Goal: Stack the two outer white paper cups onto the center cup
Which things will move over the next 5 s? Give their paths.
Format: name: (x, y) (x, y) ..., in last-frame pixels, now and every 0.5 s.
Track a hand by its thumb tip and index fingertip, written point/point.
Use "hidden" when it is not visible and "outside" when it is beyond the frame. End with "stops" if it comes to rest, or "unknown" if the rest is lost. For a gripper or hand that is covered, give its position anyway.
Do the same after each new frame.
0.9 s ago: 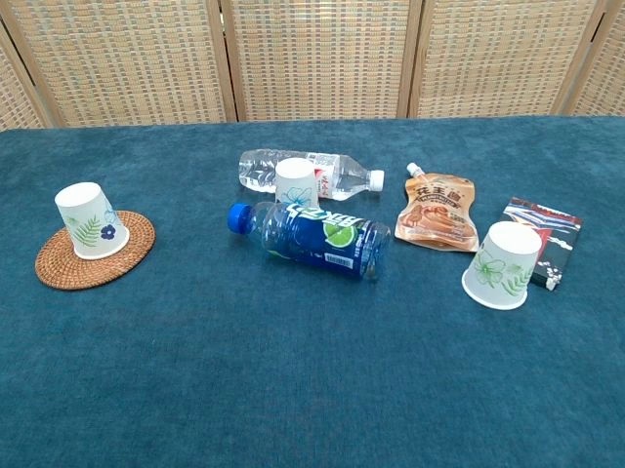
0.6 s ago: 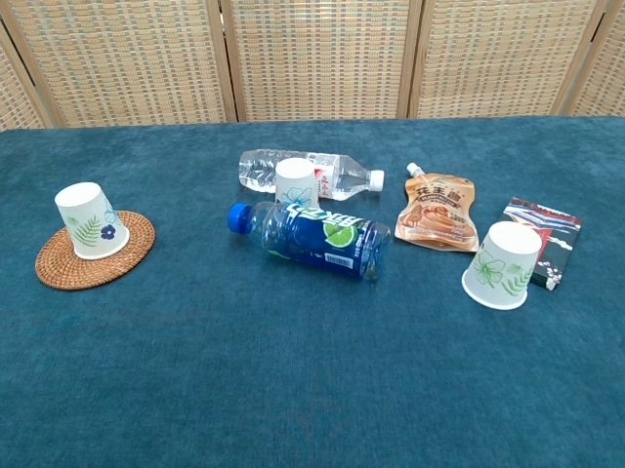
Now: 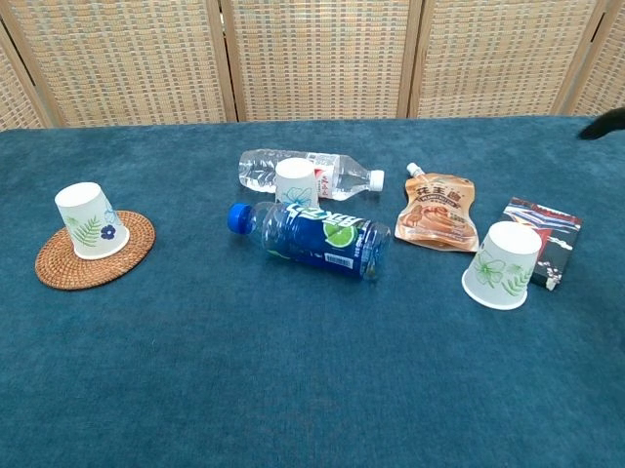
white paper cup with leaf print: (503, 265) (503, 265) (503, 265) (490, 243) (425, 155) (326, 131) (289, 133) (286, 157) (297, 184) stops
right robot hand: (623, 210)/(580, 136) (528, 267)/(455, 189) (527, 274)/(479, 224) (508, 251)/(476, 208) (439, 160)/(414, 117) (331, 133)/(310, 92) (289, 136)/(271, 97) (288, 149)/(259, 101) (315, 154)/(267, 90) (433, 130)/(370, 40) outside

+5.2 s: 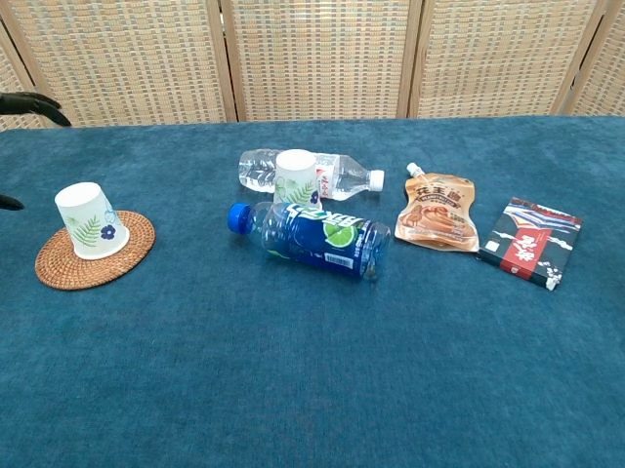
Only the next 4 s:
white paper cup with leaf print: (92, 221) (91, 221) (93, 214) (138, 177) (239, 112) (280, 116) (290, 130) (293, 142) (299, 176)
left robot hand: (22, 207)/(69, 125) (59, 224)/(93, 180) (73, 216)/(95, 180) (120, 178)/(137, 141) (223, 110)/(236, 73) (264, 114)/(276, 78) (276, 127)/(288, 94) (280, 142)/(292, 107) (274, 154)/(302, 80)

